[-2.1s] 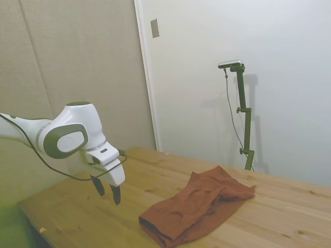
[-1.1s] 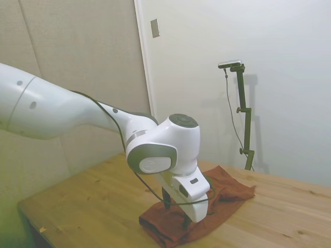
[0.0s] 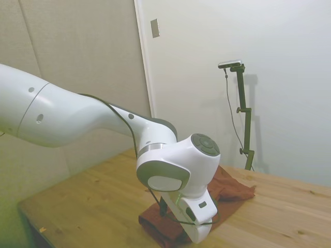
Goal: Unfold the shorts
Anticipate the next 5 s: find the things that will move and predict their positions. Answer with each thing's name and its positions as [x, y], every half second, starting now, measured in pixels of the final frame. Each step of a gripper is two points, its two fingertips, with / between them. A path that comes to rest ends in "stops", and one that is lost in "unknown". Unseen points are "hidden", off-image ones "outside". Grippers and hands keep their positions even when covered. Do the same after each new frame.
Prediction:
rust-brown shorts: [196, 207] [195, 207] [195, 206] [195, 206] [194, 206] [193, 205] [189, 204] [186, 202] [180, 202] stops
gripper: [178, 241]/[164, 218] [177, 239]/[162, 217] [174, 235]/[165, 221] [170, 228]/[168, 225] [162, 222]/[162, 222] [152, 204]/[152, 204] [143, 181]/[143, 181] [133, 176]/[133, 176] [120, 181]/[120, 181] [114, 176]/[108, 176] [144, 175]/[130, 171]

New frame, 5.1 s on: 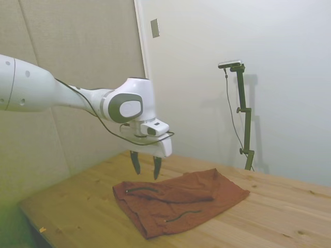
gripper: [155, 177]/[141, 173] [201, 198]/[186, 185] [212, 198]/[201, 181] [207, 201]/[197, 185] [205, 200]/[198, 188] [203, 196]/[200, 191] [202, 193]/[202, 192] [186, 163]/[186, 163] [174, 151]/[174, 151] [170, 149]/[170, 149] [168, 149]/[166, 147]

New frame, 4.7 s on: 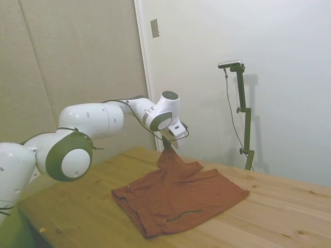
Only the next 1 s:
gripper: [168, 148]/[168, 148] [174, 153]/[170, 149] [179, 158]/[169, 155]

